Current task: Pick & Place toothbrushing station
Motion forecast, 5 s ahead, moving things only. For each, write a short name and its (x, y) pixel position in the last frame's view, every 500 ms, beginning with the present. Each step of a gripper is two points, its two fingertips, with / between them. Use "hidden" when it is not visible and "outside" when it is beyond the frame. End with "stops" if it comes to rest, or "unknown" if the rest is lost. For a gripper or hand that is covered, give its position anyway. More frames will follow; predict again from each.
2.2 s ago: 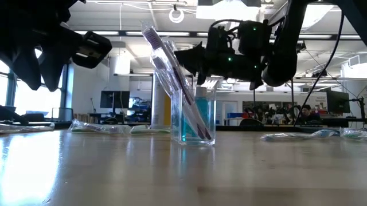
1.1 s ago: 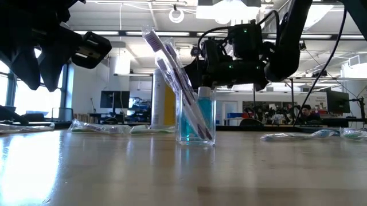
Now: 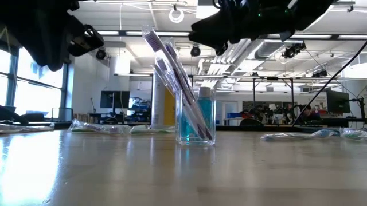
robot's left gripper: (56, 71)/(46, 66) (2, 61)/outside (21, 73)/outside outside outside outside outside outside outside outside outside
robot's right gripper: (191, 27)/(189, 36) (193, 28)/(190, 36) (193, 30)/(190, 38) (193, 30)/(191, 38) (194, 31)/(191, 39) (193, 31)/(191, 39) (194, 33)/(191, 41) (196, 39)/(193, 47) stops

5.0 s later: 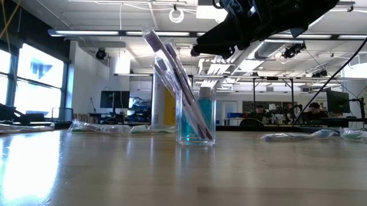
clear acrylic holder: (196, 116) (196, 116) (196, 116) (196, 116) (196, 116) (196, 116) (199, 117) (199, 117) (205, 117) stops
small blue mouthwash bottle: (205, 113) (205, 113) (205, 113) (205, 113) (205, 113) (205, 113) (207, 113) (207, 113) (213, 112) stops
small blue mouthwash bottle: hidden hidden (45, 24) hidden (182, 37) (185, 55) (190, 87) (192, 100) (198, 101) stops
wrapped purple toothbrush: (179, 84) (179, 84) (179, 84) (179, 84) (179, 84) (179, 84) (183, 84) (182, 84) (189, 83) stops
wrapped purple toothbrush: (185, 89) (185, 89) (185, 89) (185, 89) (185, 89) (185, 89) (188, 89) (188, 90) (193, 87) stops
wrapped dark-bristled toothbrush: (179, 97) (179, 97) (179, 97) (179, 97) (179, 97) (179, 97) (183, 97) (182, 97) (187, 96) stops
robot's left gripper: outside outside (23, 48)/(17, 43) outside (175, 36)/(175, 31) (180, 65)/(181, 60) (179, 89)/(180, 86) (179, 92)/(180, 89) (181, 92)/(180, 87) (184, 93)/(184, 89) (186, 92)/(185, 87)
robot's right gripper: (197, 42)/(194, 49) (204, 53)/(200, 60) (210, 45)/(207, 54) (218, 53)/(214, 62) (235, 58)/(233, 64) (252, 57)/(255, 58) stops

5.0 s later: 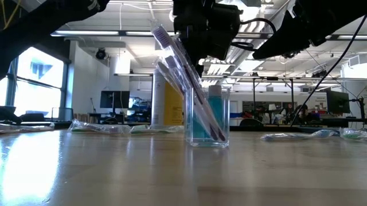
small blue mouthwash bottle: (200, 104) (200, 115) stops
robot's left gripper: (186, 92)/(185, 87) (186, 95)/(185, 84) (194, 54)/(192, 39) (174, 3)/outside (141, 27)/(127, 8) (126, 49)/(110, 36) (119, 56)/(100, 41) (117, 65)/(97, 49) stops
robot's right gripper: (253, 58)/(256, 58) (253, 58)/(256, 58) (253, 58)/(256, 58) (273, 79)/(270, 80) (338, 88)/(343, 93) outside (364, 115)/outside (364, 132)/outside (349, 138)/(365, 133) (361, 134)/outside (364, 146)/outside

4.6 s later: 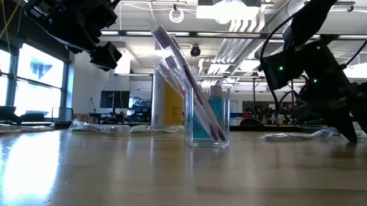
wrapped teal toothbrush: (357, 134) (357, 134) (357, 134) (354, 134) (341, 131) (294, 92) (228, 60) (207, 64) (202, 80) (204, 97) (203, 98)
wrapped blue toothbrush: (299, 136) (299, 136) (299, 136) (297, 136) (288, 135) (285, 135) stops
robot's left gripper: (115, 65)/(94, 49) (115, 65)/(95, 49) (115, 66)/(94, 50) (111, 76)/(89, 62) (111, 76)/(90, 61) (113, 74)/(92, 59) (113, 74)/(93, 59) (118, 79)/(102, 67) (126, 83)/(117, 76) (126, 83)/(117, 76) (117, 86)/(108, 86)
robot's right gripper: (360, 140)/outside outside outside outside outside (286, 84)/(286, 84) (219, 41)/(219, 41) (195, 41)/(195, 41) (200, 68)/(200, 68) (195, 75)/(199, 79) (200, 27)/(202, 40)

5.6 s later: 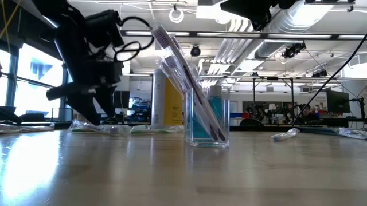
wrapped purple toothbrush: (190, 82) (190, 82) (190, 82) (190, 82) (191, 82) (192, 81) (193, 81) (195, 79) (197, 78) (200, 77) (202, 75)
wrapped purple toothbrush: (100, 128) (100, 128) (92, 121) (99, 70) (116, 32) (134, 21) (151, 11) (161, 11) (170, 14) (183, 10) (197, 6)
wrapped green toothbrush: (96, 129) (96, 129) (86, 129) (82, 129) stops
robot's left gripper: (113, 117)/(100, 124) (107, 134)/(98, 138) (99, 135)/(99, 135) (110, 76)/(110, 76) outside outside outside outside outside outside outside
robot's right gripper: outside/(221, 7) outside/(222, 10) outside/(223, 14) outside/(226, 20) outside/(221, 10) outside outside outside outside outside outside

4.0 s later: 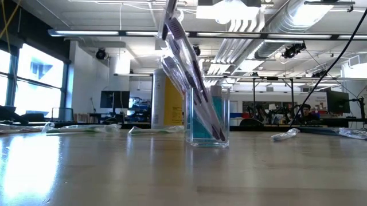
wrapped purple toothbrush: (170, 14) (183, 10) (197, 6) (209, 9) (213, 39) (209, 65) (218, 70) (222, 70) stops
robot's left gripper: outside outside outside outside outside outside (129, 16)/(122, 19) (120, 50)/(116, 56) (142, 81)/(140, 82) (147, 106)/(148, 103) (152, 129)/(153, 128)
robot's right gripper: outside outside outside outside outside (186, 34)/(186, 35) (190, 48)/(194, 54) outside/(202, 17) outside/(209, 4) outside/(210, 7) outside/(209, 12)

